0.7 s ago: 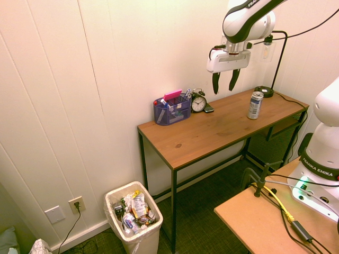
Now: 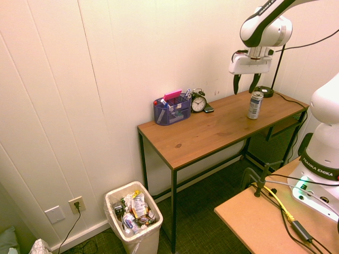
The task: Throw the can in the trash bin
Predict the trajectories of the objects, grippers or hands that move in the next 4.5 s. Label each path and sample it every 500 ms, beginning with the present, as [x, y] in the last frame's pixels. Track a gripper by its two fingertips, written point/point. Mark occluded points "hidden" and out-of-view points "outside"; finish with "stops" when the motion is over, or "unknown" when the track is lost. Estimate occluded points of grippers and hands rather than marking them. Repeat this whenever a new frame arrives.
silver and blue can: [255, 105] [255, 105] [254, 105] [254, 104] [252, 104] [250, 102] [194, 120] [151, 145] [142, 180] [138, 199]
robot gripper: [236, 94]/[250, 93] [245, 97]/[260, 96] [248, 99]/[263, 98] [248, 101]/[262, 101] [248, 103]/[257, 102] [246, 101]/[255, 101] [189, 120]/[199, 117] [144, 135]/[156, 131] [131, 141]/[144, 138] [124, 144]/[137, 141]

